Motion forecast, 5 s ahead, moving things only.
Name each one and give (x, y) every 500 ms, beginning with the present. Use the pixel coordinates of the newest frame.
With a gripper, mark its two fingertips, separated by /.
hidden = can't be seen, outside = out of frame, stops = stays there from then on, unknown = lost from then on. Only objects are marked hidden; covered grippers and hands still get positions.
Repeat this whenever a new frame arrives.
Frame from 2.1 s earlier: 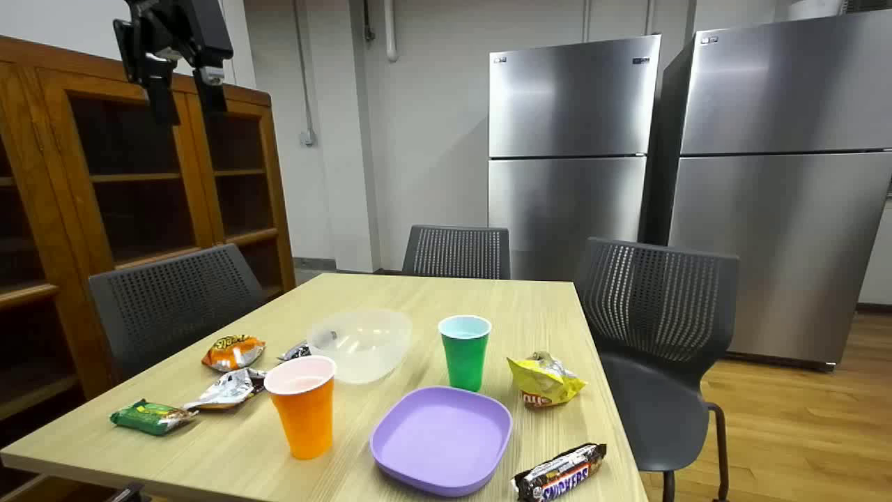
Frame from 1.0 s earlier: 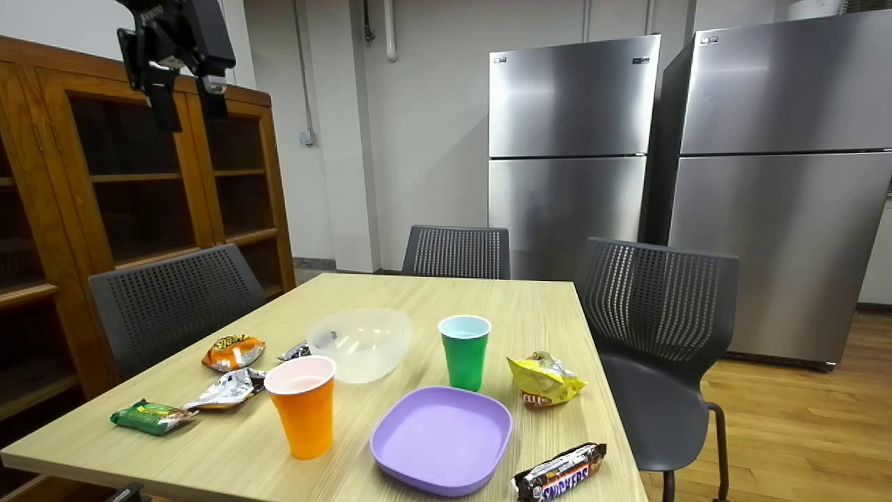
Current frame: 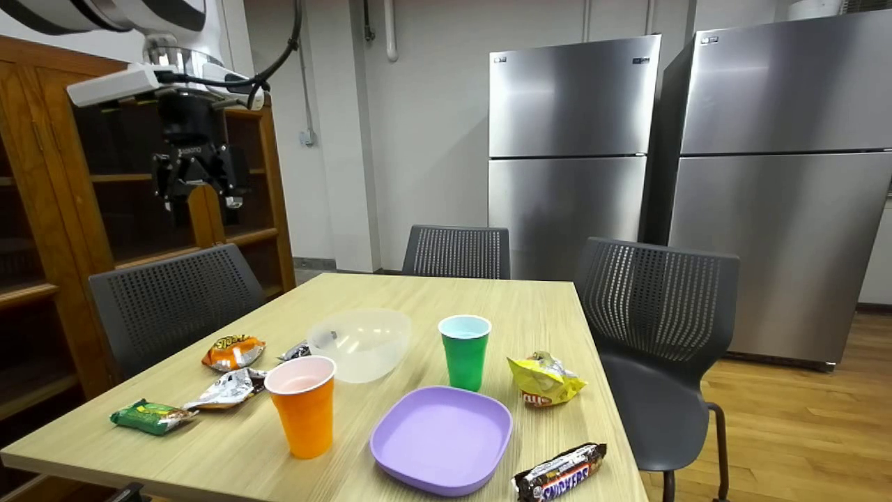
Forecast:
gripper: (234, 226)/(185, 229) (239, 250)/(193, 251) (244, 272)/(186, 280) (248, 277)/(188, 288) (260, 272)/(203, 286) (263, 280)/(212, 300) (254, 315)/(206, 337) (250, 344)/(203, 368) (255, 353)/(209, 376) (259, 359)/(214, 381) (254, 368)/(229, 381)

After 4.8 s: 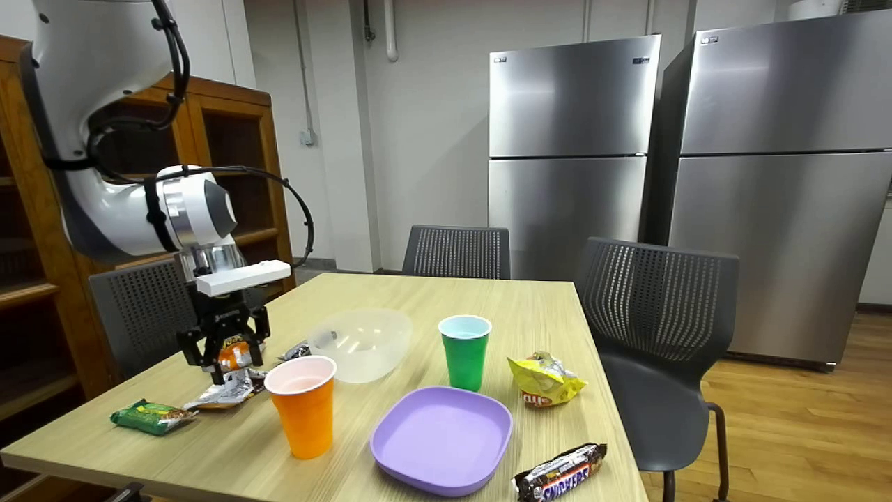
crumpled silver wrapper: (227, 389) (228, 390) (233, 379) (242, 327) (280, 303) (326, 286) (349, 301) (359, 320) (360, 341) (361, 361) (361, 363)
gripper: (257, 364)/(222, 382) (249, 373)/(240, 378) (247, 365)/(247, 365) (250, 317)/(250, 317) (287, 279)/(287, 279) (334, 275)/(333, 275) (363, 289)/(362, 290) (365, 309)/(364, 309) (368, 311)/(363, 313) (382, 301)/(350, 312) (385, 270)/(340, 286)

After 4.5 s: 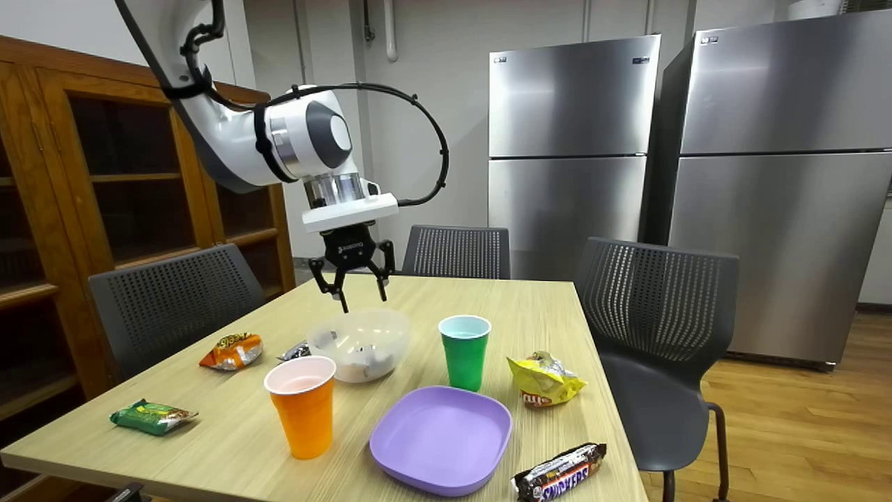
gripper: (383, 300)/(349, 311) (384, 268)/(339, 284) (351, 247)/(306, 265) (304, 245)/(261, 265) (272, 259)/(224, 280) (267, 265)/(220, 286) (260, 277)/(212, 298) (246, 302)/(197, 324) (241, 322)/(192, 342) (237, 336)/(188, 357) (237, 345)/(188, 365)

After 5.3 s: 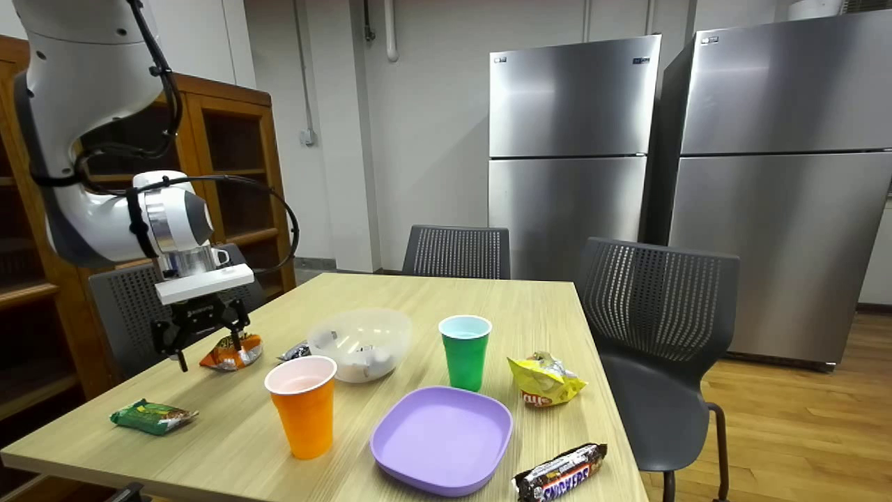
orange Cheetos bag: (233, 353) (233, 354) (231, 356) (217, 339) (213, 307) (224, 281) (248, 273) (282, 276) (315, 287) (339, 303) (350, 315)
gripper: (237, 349)/(189, 368) (226, 359)/(204, 369) (216, 367)/(215, 367) (219, 353)/(218, 353) (224, 301)/(224, 301) (234, 276)/(234, 276) (258, 270)/(258, 270) (289, 273)/(289, 274) (328, 284)/(328, 284) (347, 304)/(346, 304) (353, 319)/(352, 319)

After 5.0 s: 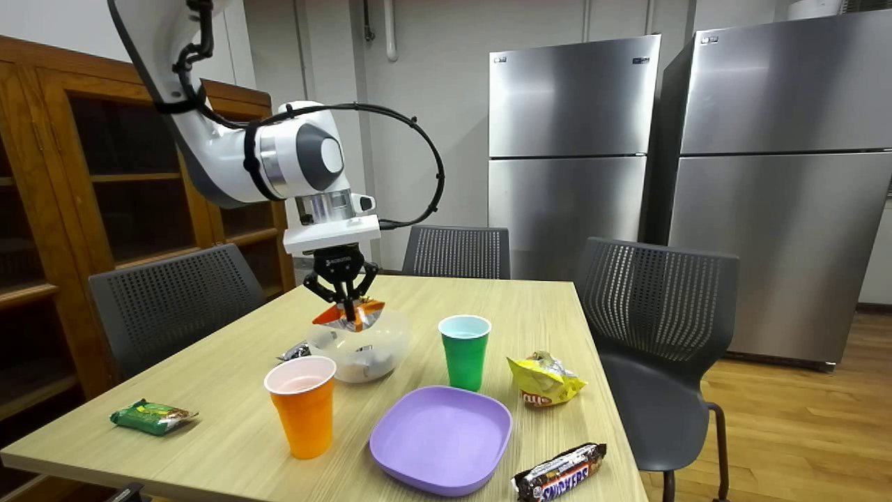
orange Cheetos bag: (350, 315) (352, 330) stops
gripper: (353, 319)/(352, 319) (369, 307)/(341, 315) (360, 275)/(314, 291) (359, 277)/(313, 292) (355, 278)/(309, 293) (316, 272)/(268, 286) (290, 276)/(241, 287) (288, 293)/(241, 299) (298, 315)/(254, 319) (306, 328)/(262, 331) (313, 339)/(271, 340)

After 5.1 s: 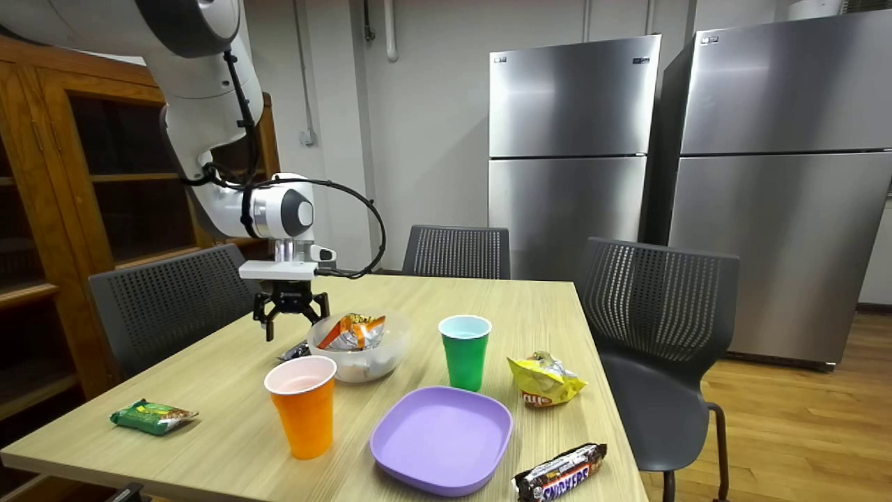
small dark candy wrapper: (298, 351) (298, 351) (298, 351) (297, 351) (297, 350) (297, 350) (297, 334) (291, 307) (286, 295) (287, 289) (300, 290)
gripper: (314, 340)/(273, 341) (314, 345)/(274, 343) (317, 347)/(278, 346) (317, 348)/(278, 346) (309, 352)/(285, 351) (304, 353)/(289, 353) (303, 340)/(289, 340) (298, 311)/(283, 311) (291, 296)/(275, 297) (294, 293)/(277, 294) (311, 297)/(293, 298)

